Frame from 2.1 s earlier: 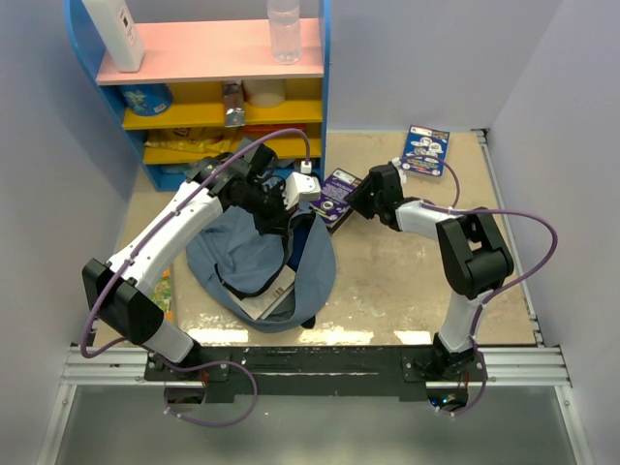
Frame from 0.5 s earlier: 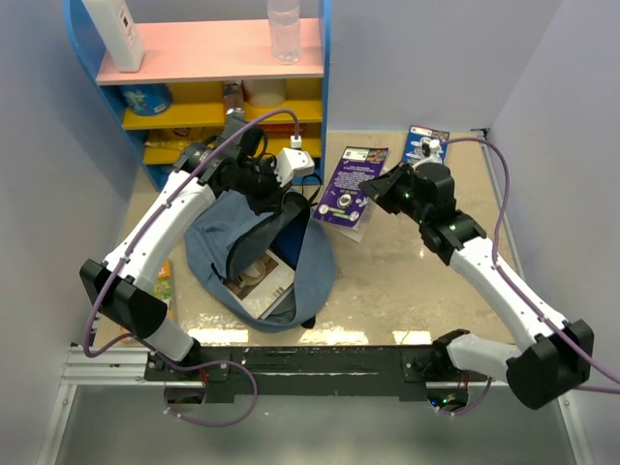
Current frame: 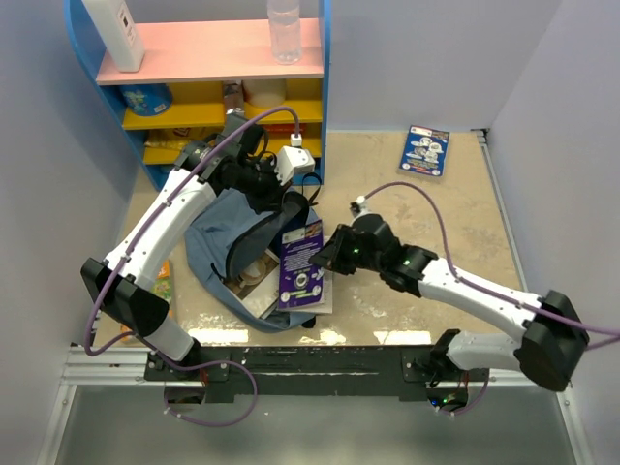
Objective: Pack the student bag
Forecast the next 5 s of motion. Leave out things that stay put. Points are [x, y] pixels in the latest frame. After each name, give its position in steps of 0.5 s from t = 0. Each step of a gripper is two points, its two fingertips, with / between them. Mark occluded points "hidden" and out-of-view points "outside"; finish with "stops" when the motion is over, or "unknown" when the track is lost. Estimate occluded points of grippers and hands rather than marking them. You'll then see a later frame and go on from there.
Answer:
purple book: [303, 265] [272, 271] [262, 271] [262, 271] [257, 268] stops
robot's left gripper: [281, 207]/[281, 208] [282, 210]/[282, 211] [281, 211]/[281, 211] [281, 211]/[281, 211] [281, 216]/[281, 216] [284, 220]/[284, 221] [286, 227]/[286, 227] [286, 228]/[286, 228] [287, 228]/[287, 228] [285, 226]/[285, 226] [283, 223]/[283, 223]
robot's right gripper: [311, 260]/[312, 261] [266, 259]/[273, 260] [287, 258]/[294, 258] [290, 263]/[291, 263] [335, 205]/[348, 211] [396, 157]/[415, 174] [421, 152]/[432, 175] [438, 153]/[448, 175] [434, 160]/[445, 179] [435, 167]/[446, 183] [432, 175]/[440, 190]

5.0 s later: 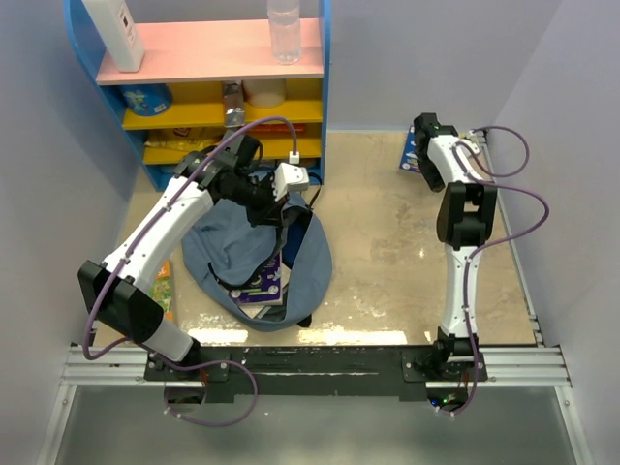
robot's left gripper: [283, 223]/[283, 223] [280, 222]/[280, 222] [279, 223]/[280, 224] [280, 220]/[280, 220] [281, 220]/[281, 220] [278, 219]/[278, 219] [275, 219]/[275, 219] [272, 217]/[272, 218] [268, 215]/[268, 216] [266, 214]/[266, 215] [262, 212]/[262, 213]
robot's right gripper: [432, 175]/[440, 190] [414, 178]/[419, 198] [397, 124]/[399, 141] [439, 127]/[436, 155] [449, 111]/[447, 140] [409, 111]/[424, 136] [436, 127]/[456, 147] [425, 149]/[447, 166] [430, 148]/[450, 168] [430, 156]/[447, 176] [426, 159]/[440, 177]

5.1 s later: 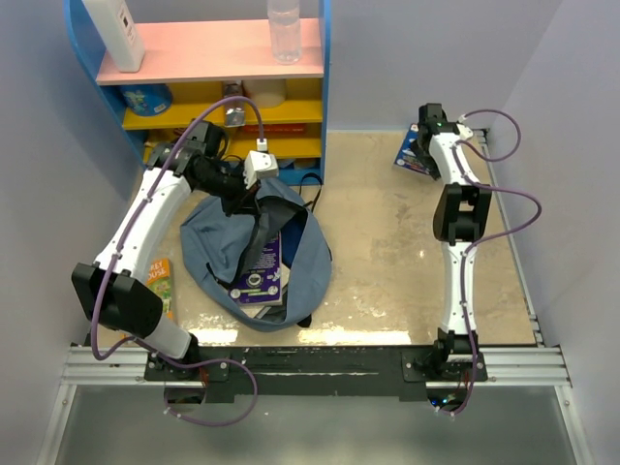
blue book: [420, 151] [412, 148] [410, 147] [384, 166] [359, 183] [344, 192] [344, 192] [341, 194] [338, 195] stops
robot's right gripper: [419, 157]/[436, 177] [409, 164]/[415, 171] [414, 168]/[414, 168] [406, 181]/[406, 181] [358, 216]/[372, 221] [369, 197]/[394, 211] [348, 179]/[368, 192] [345, 184]/[363, 196] [341, 184]/[361, 195] [338, 179]/[356, 190] [348, 198]/[357, 205]

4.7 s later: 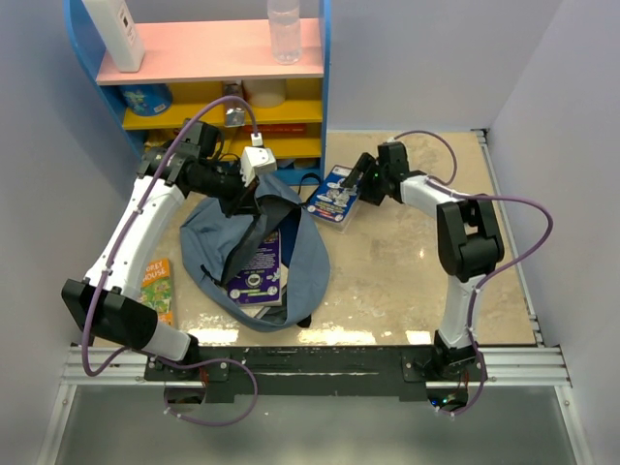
blue book: [335, 196] [335, 196] [337, 196] [341, 194] [339, 193] [343, 194] [306, 265] [276, 267] [250, 265] [252, 266] hidden
robot's left gripper: [260, 211]/[260, 211] [261, 211]/[261, 211] [261, 211]/[261, 212] [262, 213]/[262, 213] [262, 214]/[262, 214] [262, 210]/[262, 211] [263, 206]/[263, 206] [266, 210]/[267, 211] [267, 211]/[267, 212] [262, 203]/[268, 215] [183, 207]/[204, 223]
robot's right gripper: [341, 185]/[358, 197] [348, 198]/[357, 205] [355, 197]/[356, 198] [353, 189]/[359, 195] [354, 182]/[355, 184] [362, 183]/[363, 184] [319, 251]/[321, 252] [282, 233]/[284, 234] [253, 246]/[280, 251] [279, 245]/[306, 241] [269, 231]/[297, 224]

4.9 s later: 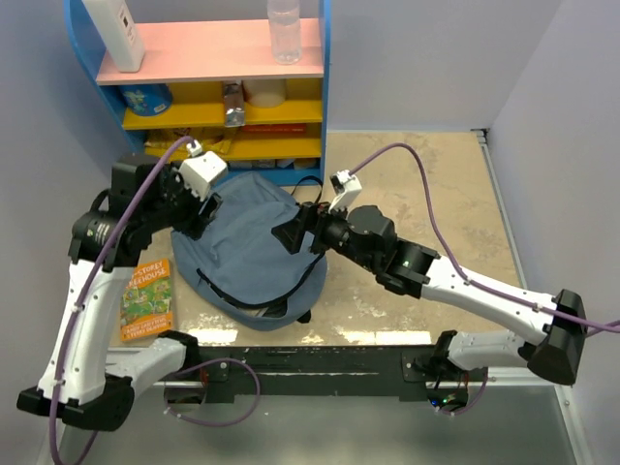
orange and green book: [146, 299] [146, 299] [146, 299] [146, 299] [146, 299] [146, 299] [157, 296] [160, 293] stops
robot's left gripper: [192, 196]/[214, 216] [144, 260]/[181, 275] [96, 280]/[136, 279] [111, 280]/[147, 283] [110, 290]/[145, 293] [120, 295]/[152, 296] [146, 282]/[147, 283] [152, 247]/[171, 259] [167, 248]/[177, 267] [177, 254]/[184, 274] [177, 257]/[179, 261]
robot's right gripper: [273, 230]/[300, 223] [266, 242]/[294, 233] [268, 249]/[297, 241] [269, 253]/[298, 246] [265, 254]/[292, 246] [265, 257]/[292, 250] [270, 264]/[296, 257] [271, 262]/[296, 255] [275, 263]/[299, 256] [277, 256]/[300, 250] [280, 252]/[303, 247]

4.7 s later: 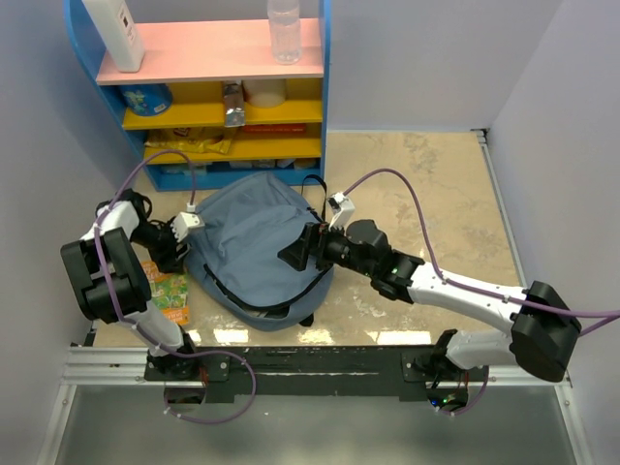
orange and green book: [162, 292] [164, 294] [165, 296] [167, 303] [166, 308] stops
robot's left gripper: [176, 255]/[183, 272] [176, 257]/[176, 257] [176, 259]/[176, 259] [179, 269]/[179, 271] [179, 267]/[181, 278] [178, 265]/[180, 287] [180, 273]/[180, 291] [176, 265]/[177, 287] [181, 263]/[181, 285] [179, 273]/[178, 287] [180, 269]/[179, 290]

